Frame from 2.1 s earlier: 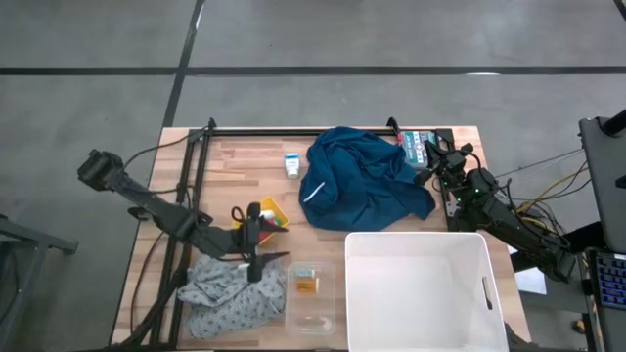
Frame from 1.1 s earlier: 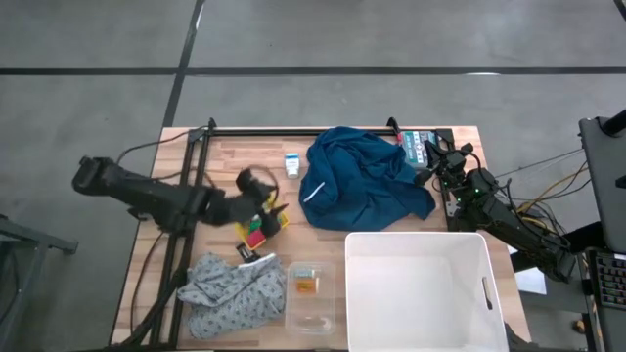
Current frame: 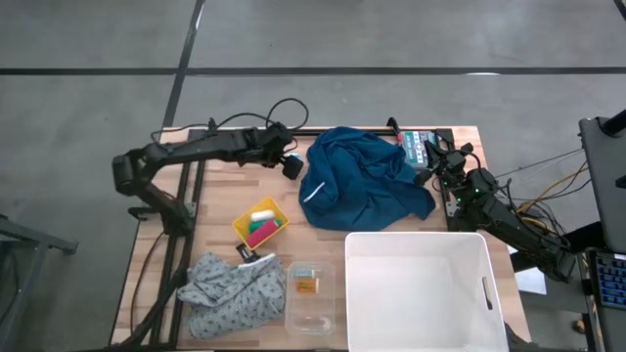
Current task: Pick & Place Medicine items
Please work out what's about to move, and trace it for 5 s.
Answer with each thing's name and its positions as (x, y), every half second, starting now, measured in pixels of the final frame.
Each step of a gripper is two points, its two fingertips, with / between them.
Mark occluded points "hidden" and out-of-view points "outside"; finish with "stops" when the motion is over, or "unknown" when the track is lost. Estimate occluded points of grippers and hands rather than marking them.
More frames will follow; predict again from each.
robot's left gripper: (279, 154)/(294, 163) (284, 155)/(300, 163) (284, 163)/(299, 169) (286, 167)/(302, 172) (283, 170)/(298, 176) (284, 170)/(298, 175) (287, 170)/(296, 174) stops

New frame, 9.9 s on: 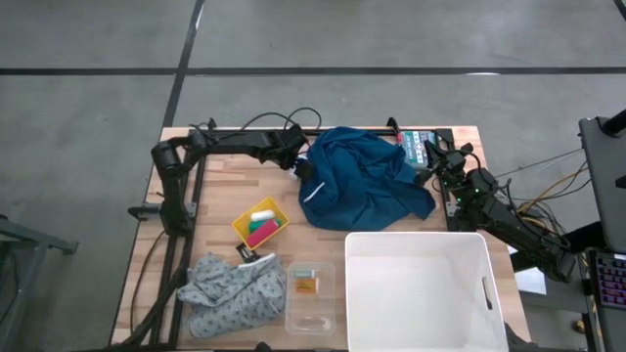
white pill bottle with blue label: (298, 165) (297, 163) (297, 163) (296, 163) (296, 168) (298, 182) (299, 197) (296, 219) (292, 247) (292, 264) (295, 268)
robot's left gripper: (292, 163)/(303, 169) (291, 162)/(301, 168) (291, 159)/(302, 167) (292, 160)/(302, 169) (294, 166)/(302, 177) (297, 175)/(303, 190) (297, 188)/(301, 206) (297, 211)/(298, 231) (295, 239)/(292, 259) (296, 256)/(292, 276) (298, 265)/(292, 285)

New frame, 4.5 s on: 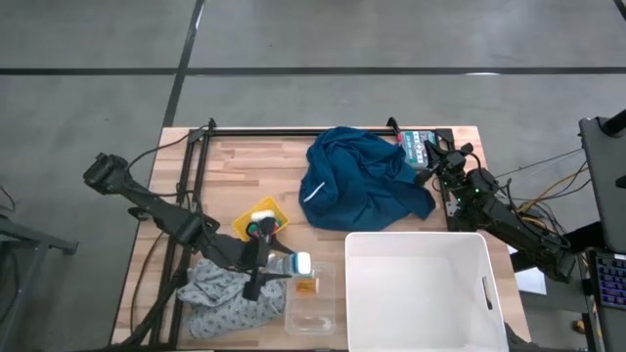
white pill bottle with blue label: (292, 264) (295, 268) (297, 272) (302, 278) (311, 287) (312, 293) (314, 298) (312, 303) stops
robot's left gripper: (296, 256)/(292, 276) (298, 265)/(292, 285) (296, 265)/(289, 285) (304, 273)/(298, 292) (312, 282)/(306, 301) (310, 286)/(304, 304) (315, 294)/(309, 311) (313, 296)/(306, 314) (315, 298)/(309, 315) stops

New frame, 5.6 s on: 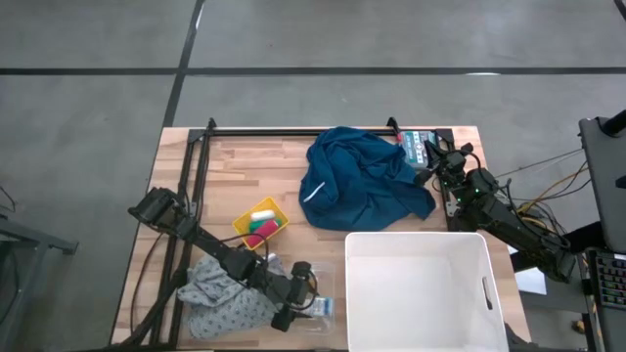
robot's left gripper: (318, 297)/(310, 318) (318, 297)/(310, 318) (317, 296)/(309, 318) (315, 283)/(311, 307) (304, 250)/(304, 274) (293, 208)/(295, 234) (281, 190)/(285, 214) (282, 176)/(288, 200) (278, 148)/(291, 165) (288, 155)/(300, 173) (291, 155)/(304, 172)

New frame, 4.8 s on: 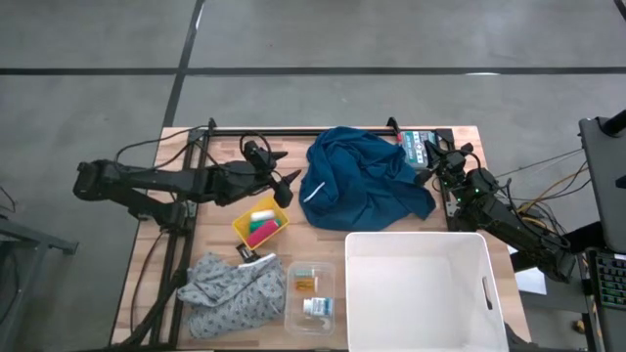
robot's left gripper: (288, 153)/(301, 170) (296, 160)/(309, 177) (305, 159)/(318, 176) (317, 163)/(328, 180) (318, 158)/(328, 177) (316, 162)/(326, 180) (312, 170)/(320, 189) (319, 171)/(321, 192) (317, 163)/(316, 184) stops

